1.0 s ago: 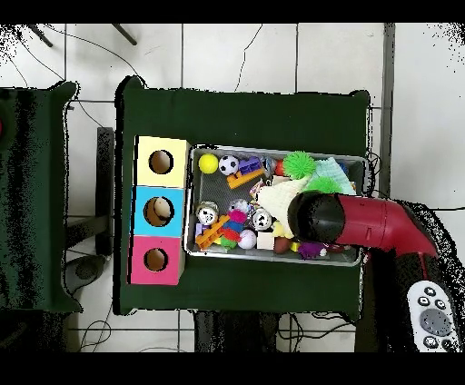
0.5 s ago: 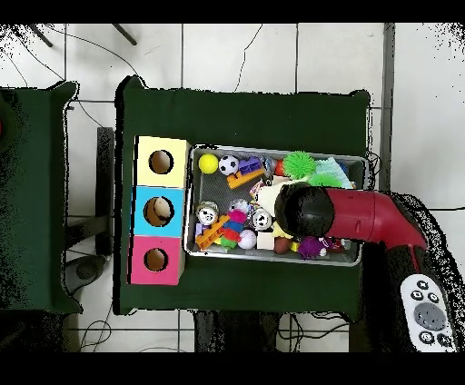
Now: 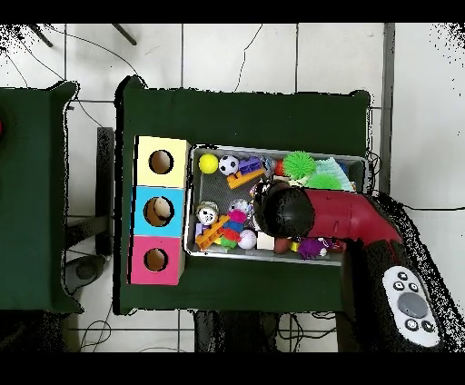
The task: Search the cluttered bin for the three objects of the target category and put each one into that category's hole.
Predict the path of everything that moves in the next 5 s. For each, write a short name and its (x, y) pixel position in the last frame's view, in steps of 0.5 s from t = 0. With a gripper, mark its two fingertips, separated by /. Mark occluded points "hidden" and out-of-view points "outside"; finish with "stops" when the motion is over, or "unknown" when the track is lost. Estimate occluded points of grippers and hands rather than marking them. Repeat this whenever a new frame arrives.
gripper: (272, 187)/(287, 188) (246, 173)/(261, 172) (234, 173)/(249, 172) (244, 164)/(259, 163) (254, 147)/(270, 146) (266, 133)/(282, 132) (274, 130)/(289, 129) (267, 134)/(281, 133) (268, 140)/(283, 139) (267, 141)/(281, 139) (261, 140)/(275, 138)

